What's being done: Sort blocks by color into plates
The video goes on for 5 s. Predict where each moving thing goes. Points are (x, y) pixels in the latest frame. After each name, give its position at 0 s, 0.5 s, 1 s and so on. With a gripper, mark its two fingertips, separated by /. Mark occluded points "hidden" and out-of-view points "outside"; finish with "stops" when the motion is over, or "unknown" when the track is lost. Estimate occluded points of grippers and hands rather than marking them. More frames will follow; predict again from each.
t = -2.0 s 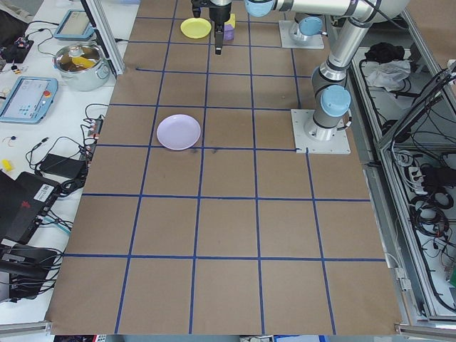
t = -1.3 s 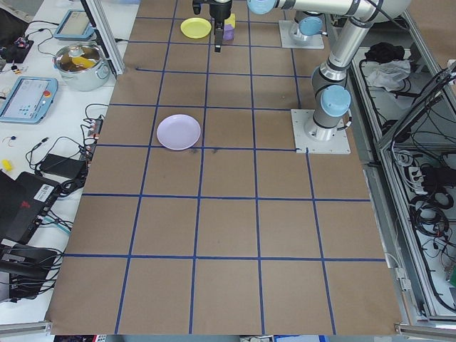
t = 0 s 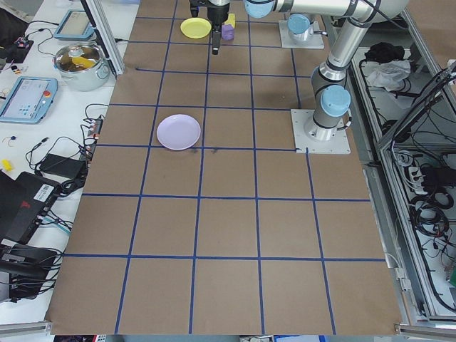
yellow block: (229, 21) (229, 21) hidden hidden hidden hidden hidden (195, 25) stops

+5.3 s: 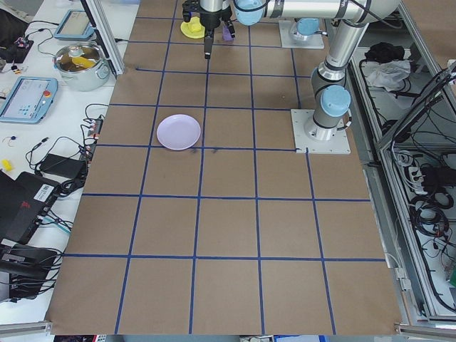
purple block: (228, 33) (223, 36) (222, 47) (224, 65) (225, 82) (224, 84) stops
left gripper: (207, 59)/(207, 55) (207, 58)/(208, 54) (207, 58)/(208, 54) (207, 59)/(208, 54) (208, 59)/(208, 54) (210, 54)/(211, 49) (213, 50)/(214, 46) (221, 60)/(223, 56) (230, 70)/(231, 65) (230, 76)/(230, 71) (229, 81)/(228, 76)
right gripper: (234, 37)/(230, 31) (228, 39)/(225, 33) (226, 50)/(224, 44) (228, 68)/(227, 62) (230, 83)/(229, 77) (230, 59)/(229, 53) (229, 37)/(229, 32) outside outside outside outside

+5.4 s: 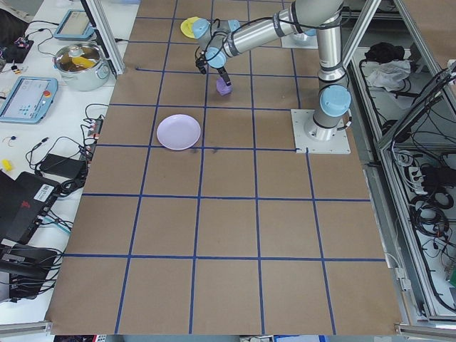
purple block: (224, 86) (222, 83) (220, 80) (209, 86) (189, 99) (182, 110) (177, 121) (171, 132) stops
left gripper: (229, 85)/(227, 81) (226, 84)/(225, 78) (224, 82)/(223, 76) (211, 89)/(210, 83) (190, 103)/(189, 97) (183, 110)/(182, 104) (180, 116)/(177, 110) (176, 123)/(173, 116) (188, 96)/(187, 91) (203, 67)/(202, 62) (214, 43)/(214, 39)

